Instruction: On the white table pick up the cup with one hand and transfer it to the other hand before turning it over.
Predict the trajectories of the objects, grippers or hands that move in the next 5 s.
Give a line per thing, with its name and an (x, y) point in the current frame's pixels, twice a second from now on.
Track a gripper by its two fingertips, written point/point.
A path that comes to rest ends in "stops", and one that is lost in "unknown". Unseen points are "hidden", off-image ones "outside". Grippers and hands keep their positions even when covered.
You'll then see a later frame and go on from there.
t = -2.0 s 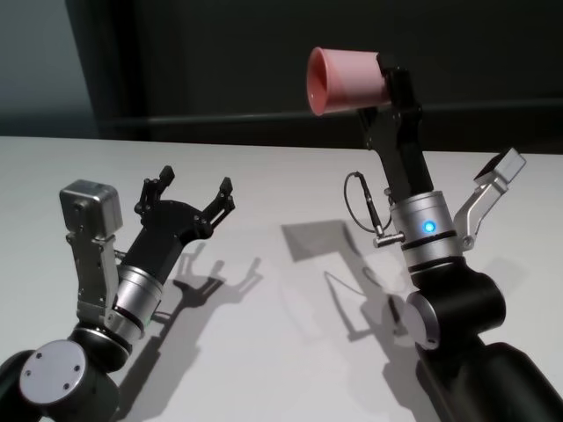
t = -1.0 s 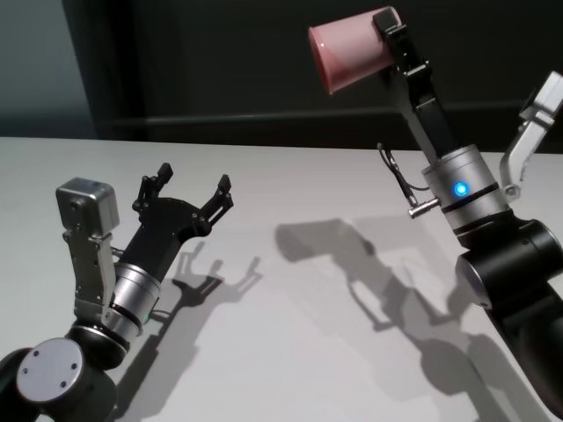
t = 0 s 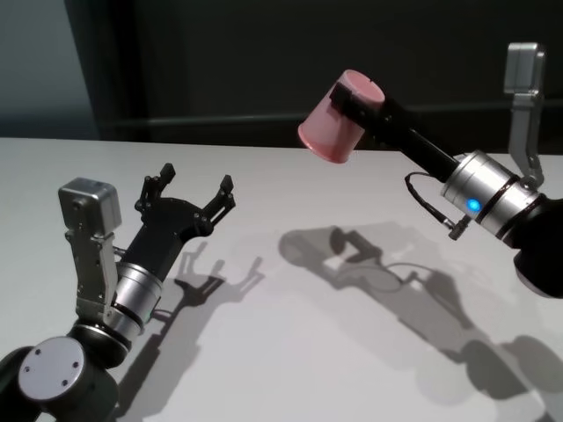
pink plastic cup: (341, 117) (320, 165) (309, 201) (309, 221) (308, 226) (308, 228) (309, 232) (310, 236) stops
robot's right gripper: (330, 90)/(354, 91) (303, 144)/(328, 136) (291, 185)/(315, 173) (290, 205)/(313, 190) (288, 213)/(310, 195) (288, 217)/(309, 197) (289, 224)/(310, 204) stops

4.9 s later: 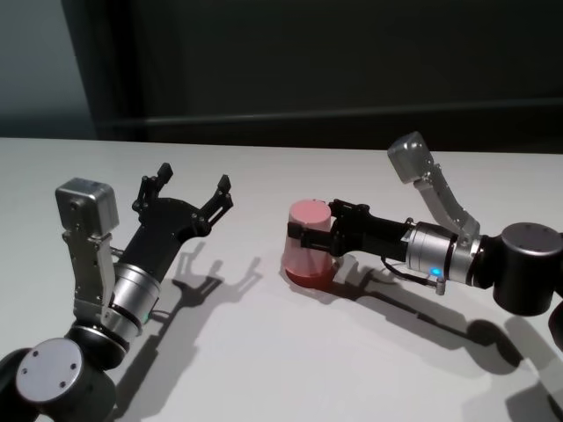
robot's right gripper: (289, 226)/(310, 207) (289, 226)/(311, 207) (287, 228)/(313, 205) (283, 215)/(312, 190) (296, 177)/(329, 155) (335, 154)/(375, 140) (352, 151)/(393, 140) (359, 164)/(403, 149) (359, 186)/(406, 165) (371, 199)/(419, 181) (384, 204)/(433, 188)

